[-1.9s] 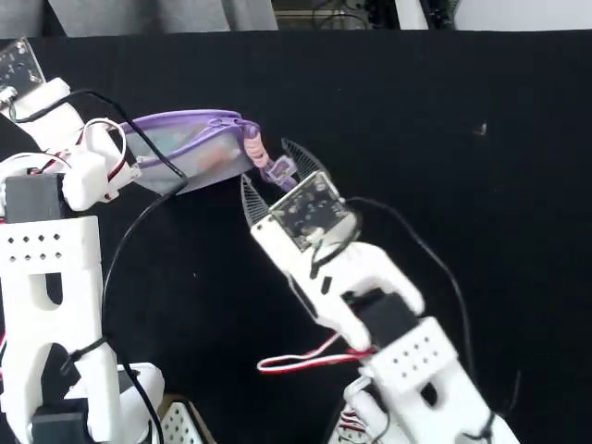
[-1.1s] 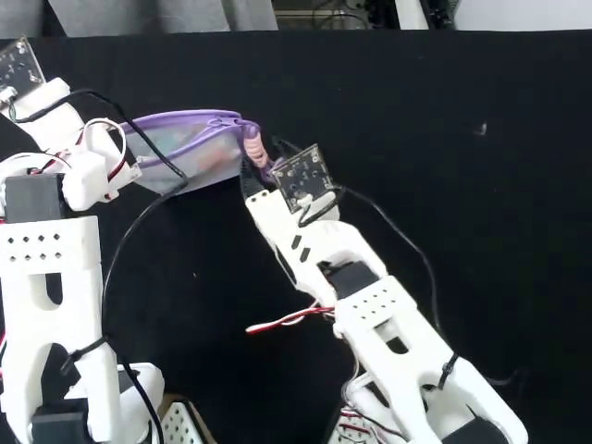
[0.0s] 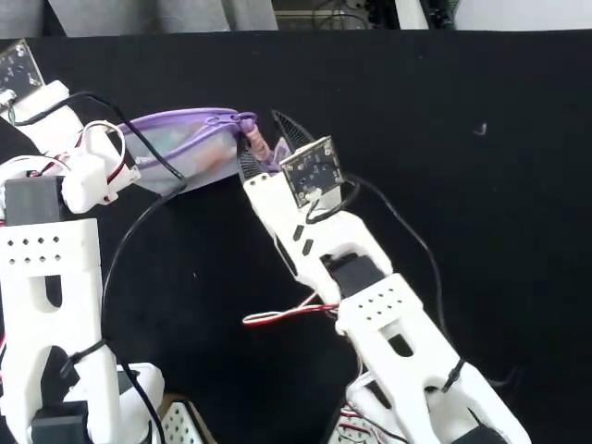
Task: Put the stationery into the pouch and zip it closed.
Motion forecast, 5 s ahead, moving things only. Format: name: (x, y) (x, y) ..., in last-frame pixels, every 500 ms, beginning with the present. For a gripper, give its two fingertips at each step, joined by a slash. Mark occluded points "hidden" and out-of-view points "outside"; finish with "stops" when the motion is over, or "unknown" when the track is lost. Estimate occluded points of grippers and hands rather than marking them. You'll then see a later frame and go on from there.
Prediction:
purple-trimmed mesh pouch: (186, 151) (188, 153) (190, 156) (200, 163) (213, 158) (214, 152) (221, 163) (226, 171) (221, 172) (230, 161) (247, 142)
left gripper: (112, 134)/(121, 133) (113, 133)/(123, 132) (115, 133)/(124, 132) (119, 123)/(132, 125) (115, 100)/(132, 106) (122, 123)/(147, 124) (168, 172)/(207, 177) (201, 207)/(251, 215) (180, 186)/(228, 191) (180, 164)/(221, 170) (195, 141)/(227, 150)
right gripper: (240, 132)/(272, 110) (249, 135)/(272, 118) (258, 138)/(272, 126) (263, 137)/(271, 129) (253, 113)/(261, 105) (251, 100)/(259, 92) (265, 111)/(272, 103) (274, 125)/(281, 118) (268, 155)/(274, 147) (256, 178)/(260, 170) (239, 196)/(242, 188)

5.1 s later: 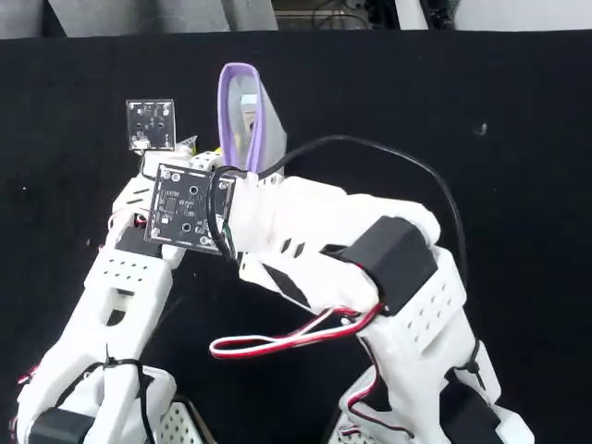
purple-trimmed mesh pouch: (251, 139) (287, 163) (323, 187) (337, 196) (337, 195) (336, 194) (334, 190) (332, 186) (326, 186) (314, 190) (314, 187)
left gripper: (198, 136)/(228, 146) (214, 137)/(249, 147) (230, 138)/(271, 147) (240, 159)/(282, 173) (245, 192)/(287, 215) (250, 225)/(292, 258) (264, 224)/(297, 251) (280, 213)/(301, 232) (285, 209)/(298, 223) (273, 215)/(285, 228) (269, 216)/(284, 230)
right gripper: (236, 200)/(239, 191) (273, 198)/(278, 190) (310, 196)/(316, 188) (324, 194)/(332, 187) (324, 192)/(332, 185) (324, 190)/(331, 183) (324, 189)/(331, 182) (324, 188)/(331, 181) (330, 179)/(338, 172) (346, 157)/(353, 150) (391, 121)/(399, 114)

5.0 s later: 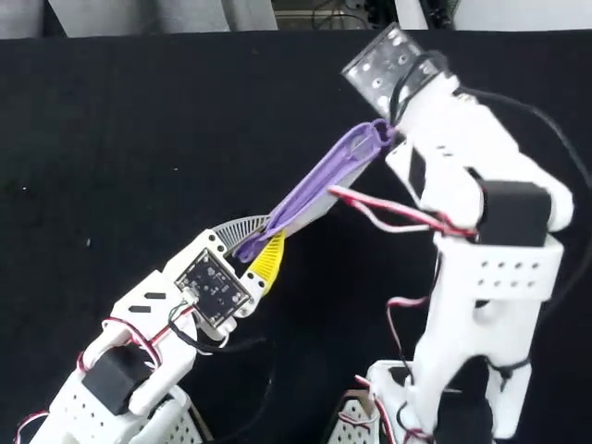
purple-trimmed mesh pouch: (314, 187) (320, 160) (325, 132) (317, 115) (291, 97) (305, 85) (331, 149) (329, 181) (328, 193) stops
left gripper: (269, 216)/(284, 230) (269, 215)/(280, 226) (269, 215)/(276, 221) (270, 218)/(276, 223) (271, 219)/(277, 224) (271, 219)/(277, 224) (271, 219)/(277, 223) (268, 216)/(273, 221) (238, 211)/(244, 215) (161, 208)/(167, 208) (127, 238)/(135, 238)
right gripper: (391, 121)/(399, 114) (409, 93)/(417, 86) (427, 66)/(436, 59) (376, 28)/(385, 21) (312, 11)/(321, 6) (314, 16)/(323, 9) (372, 96)/(393, 90) (381, 143)/(412, 135) (371, 176)/(406, 163) (368, 196)/(401, 183) (363, 224)/(387, 214)

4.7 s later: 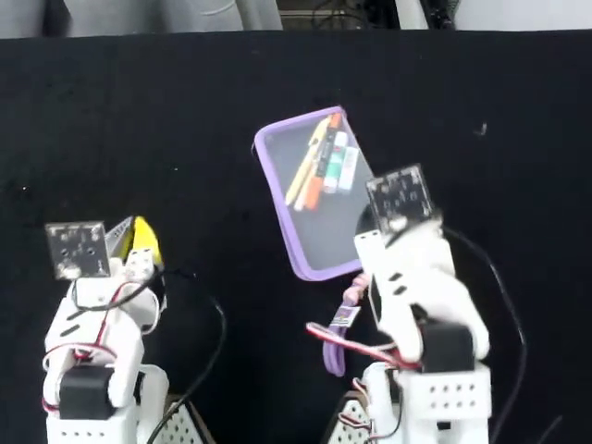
left gripper: (132, 216)/(140, 216) (124, 252)/(132, 252) (119, 282)/(127, 281) (118, 296)/(127, 295) stops
right gripper: (366, 205)/(396, 192) (361, 237)/(381, 228) (358, 262)/(370, 257) (357, 273)/(366, 268) stops

